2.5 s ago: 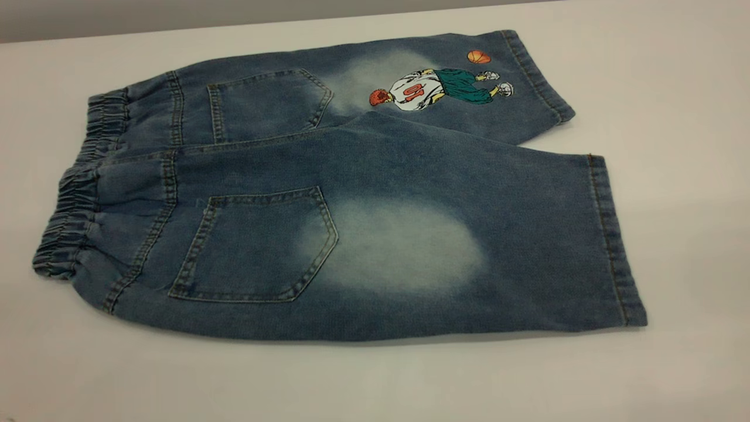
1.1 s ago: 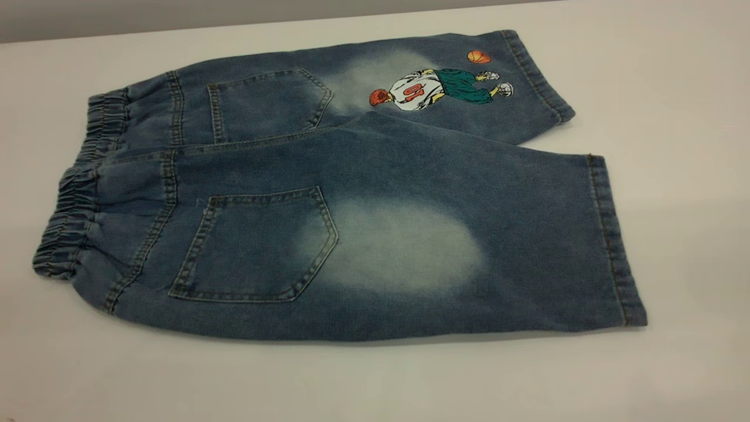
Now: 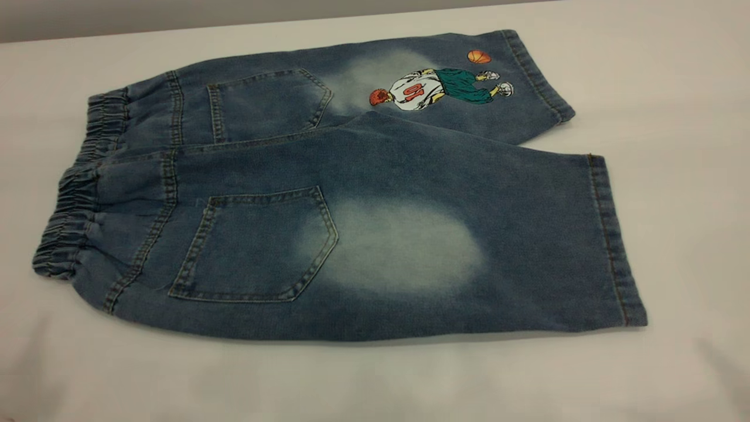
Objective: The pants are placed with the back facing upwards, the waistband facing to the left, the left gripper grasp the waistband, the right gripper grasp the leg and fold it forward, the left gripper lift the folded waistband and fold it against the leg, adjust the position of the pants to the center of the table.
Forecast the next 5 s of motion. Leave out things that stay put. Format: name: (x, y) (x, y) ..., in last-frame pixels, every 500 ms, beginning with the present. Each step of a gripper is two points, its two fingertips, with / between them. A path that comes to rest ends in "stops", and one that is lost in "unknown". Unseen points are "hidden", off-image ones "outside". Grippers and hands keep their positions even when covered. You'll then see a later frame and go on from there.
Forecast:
robot's left gripper: outside outside outside outside/(34, 241) (24, 231)/(66, 197) (29, 273)/(73, 240) (49, 286)/(90, 252) (66, 260)/(82, 246) (73, 219)/(82, 210) (76, 214)/(85, 206) (77, 214)/(85, 206)
robot's right gripper: outside outside (743, 196)/outside (726, 201)/outside (724, 199)/outside (724, 198)/outside (724, 198)/outside (722, 200)/outside (702, 291)/outside (599, 322)/(642, 347) (602, 352)/(645, 369)

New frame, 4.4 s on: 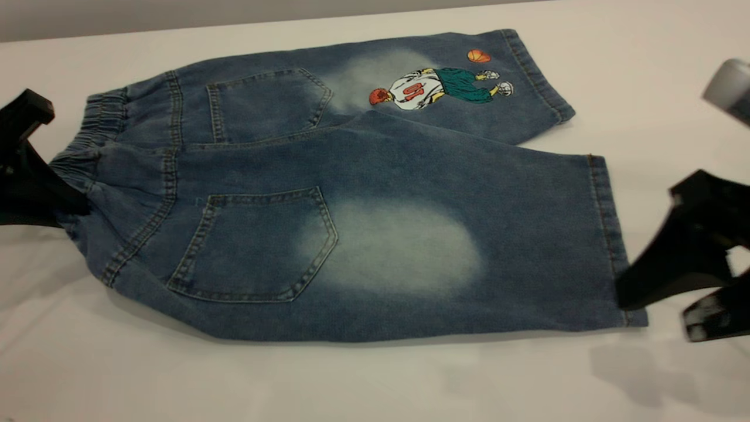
blue denim pants: (336, 195) (336, 195) (336, 195) (336, 195) (336, 195) (335, 193) (334, 192) (333, 192) (336, 195) (335, 197) (324, 216)
robot's left gripper: (76, 215)/(85, 206) (77, 214)/(85, 206) (76, 214)/(85, 206) (76, 214)/(85, 206) (76, 214)/(84, 206) (76, 214)/(84, 206) (76, 214)/(84, 206) (76, 214)/(85, 206) (76, 214)/(85, 206) (76, 218)/(84, 209) (11, 254)/(22, 246)
robot's right gripper: (635, 328)/(684, 349) (591, 347)/(633, 366) (596, 317)/(639, 334) (594, 330)/(637, 349) (597, 339)/(638, 352) (576, 298)/(614, 310) (581, 284)/(611, 294) (561, 250)/(589, 260) (556, 279)/(584, 291) (568, 281)/(569, 281) (636, 302)/(637, 302)

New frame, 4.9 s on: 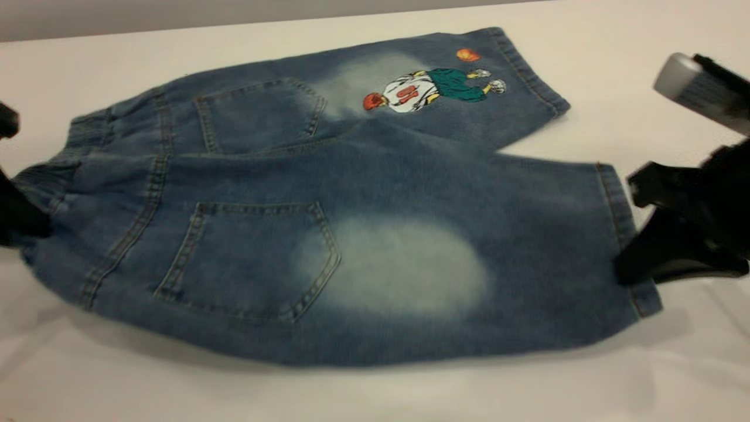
blue denim pants: (328, 211) (304, 242) (292, 256) (289, 256) (288, 256) (288, 256) (287, 256) (286, 256) (286, 256) (286, 249) (287, 240)
robot's left gripper: (25, 245)/(36, 237) outside outside outside outside outside outside outside outside outside outside
robot's right gripper: (625, 294)/(626, 294) (662, 283)/(663, 283) (659, 343)/(673, 347) (608, 406)/outside outside outside (504, 414)/outside outside outside (561, 410)/(562, 410) (558, 320)/(559, 321)

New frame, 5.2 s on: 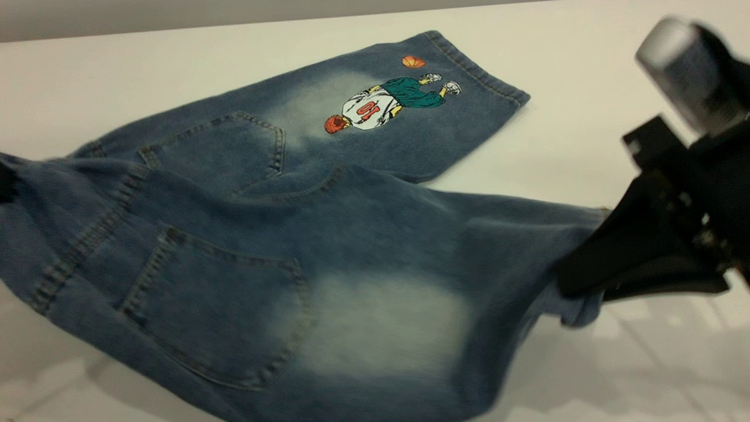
blue denim pants: (287, 237) (281, 184) (275, 131) (239, 107) (205, 91) (204, 135) (176, 162) (173, 163) (165, 164) stops
robot's left gripper: outside outside/(4, 178) (24, 84)/(32, 69) outside outside outside outside outside outside outside outside
robot's right gripper: (568, 308)/(569, 308) (545, 121)/(546, 122) (479, 6)/(480, 7) outside (445, 25)/(446, 26) (450, 61)/(451, 61) (451, 51)/(452, 52) (432, 55)/(437, 59) (423, 58)/(431, 65) (395, 72)/(406, 80) (381, 99)/(397, 110)

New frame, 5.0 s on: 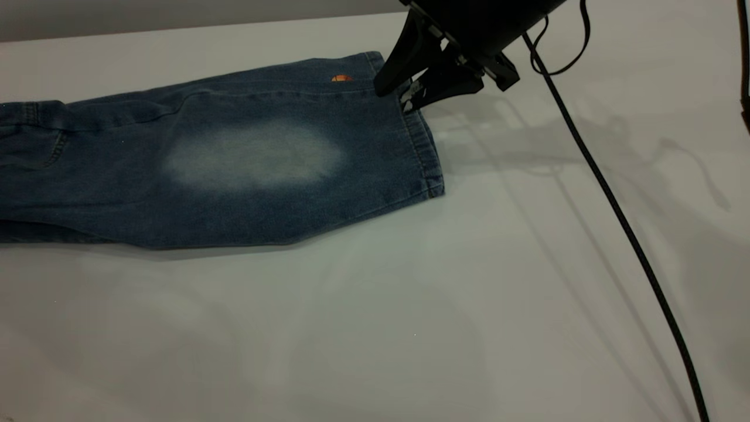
blue denim pants: (162, 164) (162, 164) (162, 164) (162, 164) (162, 164) (162, 164) (162, 164) (162, 164) (172, 162) (191, 156) (188, 153)
robot's right gripper: (381, 96)/(397, 107) (367, 110)/(384, 121) (364, 106)/(380, 117) (364, 106)/(380, 117) (364, 107)/(381, 118) (365, 108)/(382, 118) (365, 108)/(382, 118) (365, 108)/(381, 118) (364, 107)/(380, 118) (364, 108)/(380, 118) (319, 117)/(337, 125)

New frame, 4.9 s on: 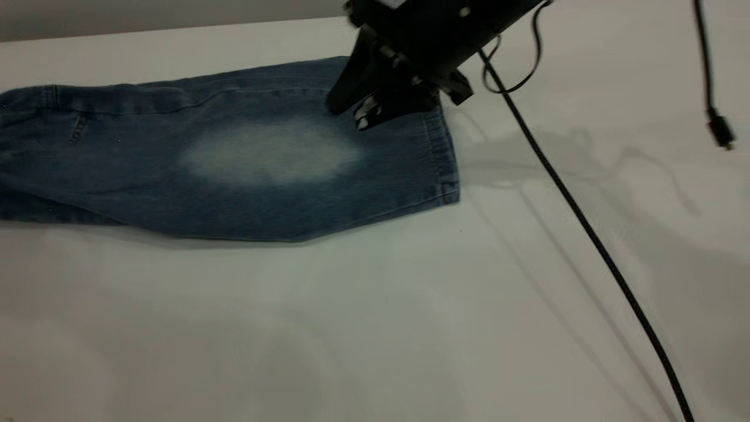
blue denim pants: (187, 154) (190, 147) (205, 141) (224, 127) (234, 120) (234, 120) (239, 120) (259, 122) (276, 120) (289, 114) (295, 111)
robot's right gripper: (331, 114)/(349, 124) (236, 108)/(255, 116) (197, 99)/(217, 107) (192, 126)/(211, 133) (191, 165)/(210, 171) (206, 152)/(225, 157) (324, 136)/(342, 137) (324, 161)/(342, 162) (323, 157)/(340, 158) (356, 61)/(373, 64) outside

